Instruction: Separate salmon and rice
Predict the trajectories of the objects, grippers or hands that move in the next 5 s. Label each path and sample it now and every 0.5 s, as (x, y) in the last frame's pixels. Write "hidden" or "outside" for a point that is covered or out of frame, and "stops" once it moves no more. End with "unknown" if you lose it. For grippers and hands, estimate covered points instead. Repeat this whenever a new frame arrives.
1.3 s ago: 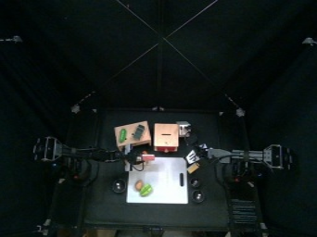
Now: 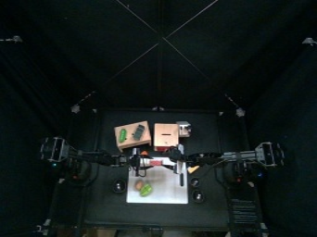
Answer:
pink toy salmon slice: (156, 163) (156, 163) (157, 163) (159, 163) (160, 163) (161, 163) (161, 162) stops

